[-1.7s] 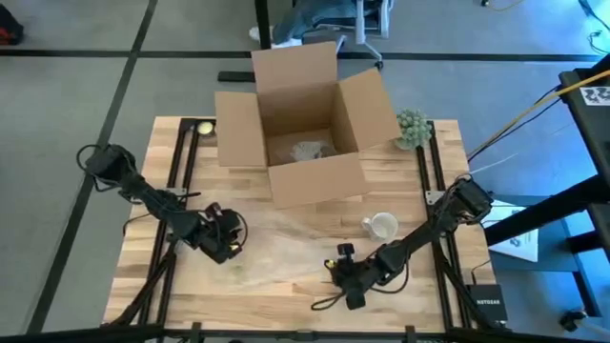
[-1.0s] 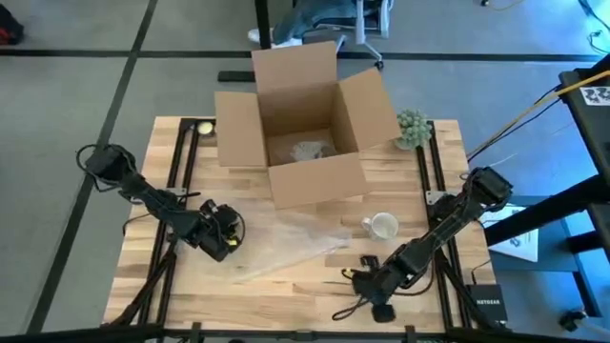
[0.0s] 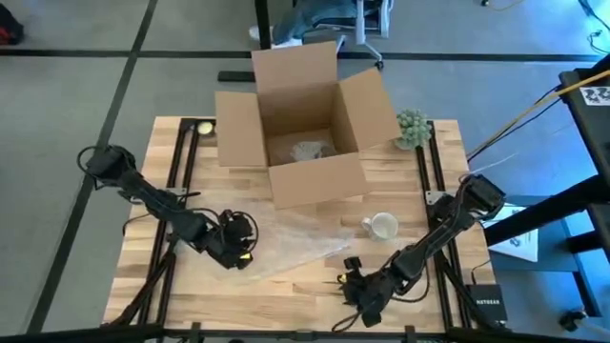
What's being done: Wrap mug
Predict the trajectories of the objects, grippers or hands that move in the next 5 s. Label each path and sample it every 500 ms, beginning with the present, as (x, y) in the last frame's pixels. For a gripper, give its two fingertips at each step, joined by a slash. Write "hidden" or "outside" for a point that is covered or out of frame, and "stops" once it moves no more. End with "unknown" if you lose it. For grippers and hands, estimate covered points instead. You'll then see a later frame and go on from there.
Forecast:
clear bubble wrap sheet: (278, 244) (278, 243) (279, 243) (282, 242) (285, 242) (287, 243) (292, 250) (299, 261) (304, 266) stops
left gripper: (247, 248)/(244, 257) (252, 249)/(250, 255) (253, 249)/(251, 253) (248, 247)/(246, 251) (246, 247)/(244, 250) (249, 248)/(247, 252) (249, 246)/(247, 250) (252, 250)/(250, 254) (262, 250)/(258, 262) (266, 249)/(261, 267) (269, 248)/(263, 270)
right gripper: (337, 276)/(328, 283) (328, 263)/(324, 269) (323, 254)/(323, 259) (323, 252)/(323, 256) (323, 252)/(323, 256) (322, 255)/(322, 258) (325, 267)/(325, 271) (335, 267)/(335, 272) (333, 266)/(333, 276) (332, 266)/(330, 281) (331, 265)/(329, 282)

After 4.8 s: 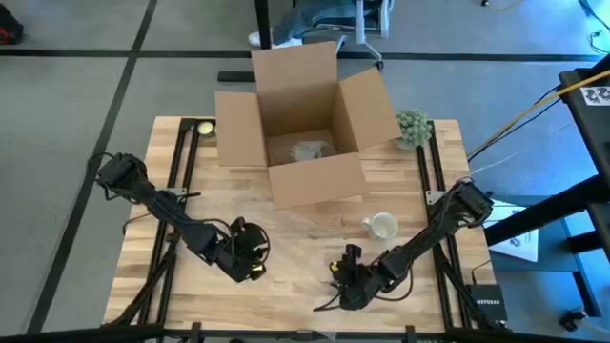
white patterned mug: (381, 227) (381, 227) (381, 227) (381, 227) (381, 227) (381, 227) (378, 227) (375, 228) (366, 232) (365, 234) (347, 247)
clear bubble wrap sheet: (307, 267) (309, 267) (311, 267) (313, 267) (313, 267) (313, 267) (313, 267) (313, 267) (321, 266) (324, 260) (316, 258)
left gripper: (268, 248)/(262, 270) (271, 249)/(264, 271) (274, 251)/(265, 273) (275, 249)/(266, 271) (273, 245)/(265, 267) (273, 245)/(265, 267) (273, 247)/(265, 268) (276, 257)/(267, 276) (297, 258)/(291, 272) (309, 260)/(302, 274) (281, 264)/(275, 279)
right gripper: (331, 266)/(328, 283) (331, 265)/(330, 282) (332, 264)/(332, 280) (342, 255)/(342, 272) (361, 238)/(363, 255) (367, 228)/(370, 241) (361, 227)/(365, 237) (364, 229)/(367, 237) (365, 235)/(367, 242) (365, 238)/(368, 244) (350, 246)/(351, 255)

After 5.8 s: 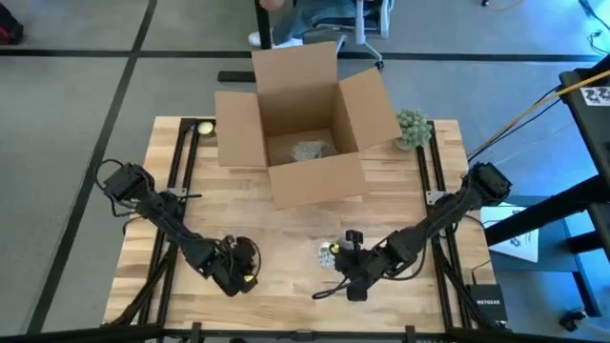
white patterned mug: (333, 255) (319, 252) (319, 250) (320, 250) (319, 246) (314, 242) stops
left gripper: (255, 266)/(251, 280) (260, 282)/(252, 295) stops
right gripper: (334, 252)/(335, 260) (321, 247)/(323, 255) (319, 245)/(321, 253) (319, 245)/(321, 253) (316, 240)/(318, 251) (312, 231)/(313, 250) (329, 240)/(332, 258) (352, 249)/(355, 266) (384, 261)/(387, 276) (379, 272)/(383, 282) (379, 273)/(382, 280)

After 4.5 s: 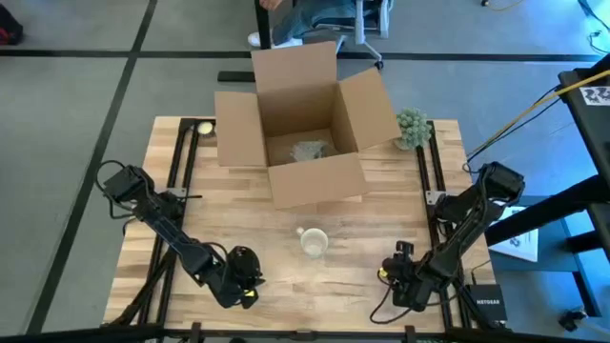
left gripper: (264, 280)/(254, 294) (264, 280)/(254, 294) (265, 281)/(254, 294) (276, 277)/(265, 291) (286, 272)/(276, 287) (299, 261)/(289, 277) (311, 244)/(302, 261) stops
right gripper: (379, 272)/(383, 282) (379, 273)/(382, 280) (378, 274)/(381, 280) (356, 260)/(358, 265) (333, 245)/(335, 249) (316, 238)/(317, 241) (309, 240)/(310, 244) (309, 240)/(310, 246) (321, 233)/(321, 250) (335, 244)/(335, 255) (317, 241)/(317, 248)

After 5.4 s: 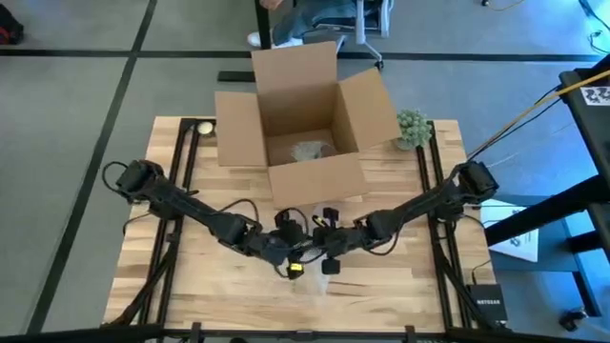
right gripper: (306, 235)/(306, 242) (309, 235)/(309, 242) (319, 214)/(318, 233) (341, 202)/(338, 220) (330, 221)/(329, 233) (322, 234)/(322, 243) (325, 230)/(324, 246) (320, 234)/(319, 248) (313, 240)/(312, 249) (311, 238)/(311, 248) (311, 234)/(310, 247)

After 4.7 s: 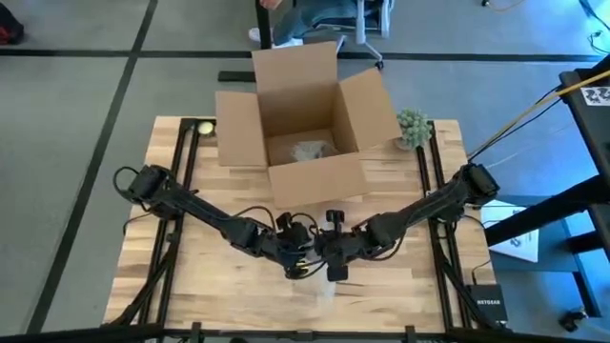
left gripper: (314, 247)/(307, 262) (313, 247)/(306, 262) (314, 248)/(308, 264) (317, 250)/(311, 265) (317, 250)/(311, 265) (317, 250)/(311, 265) (317, 250)/(310, 265) (315, 253)/(309, 268) (315, 253)/(309, 268) (315, 253)/(307, 268) (272, 269)/(266, 285)
right gripper: (313, 234)/(312, 248) (311, 235)/(310, 247) (312, 241)/(312, 249) (315, 239)/(314, 248) (319, 226)/(319, 241) (323, 221)/(323, 238) (318, 235)/(317, 248) (316, 242)/(316, 251) stops

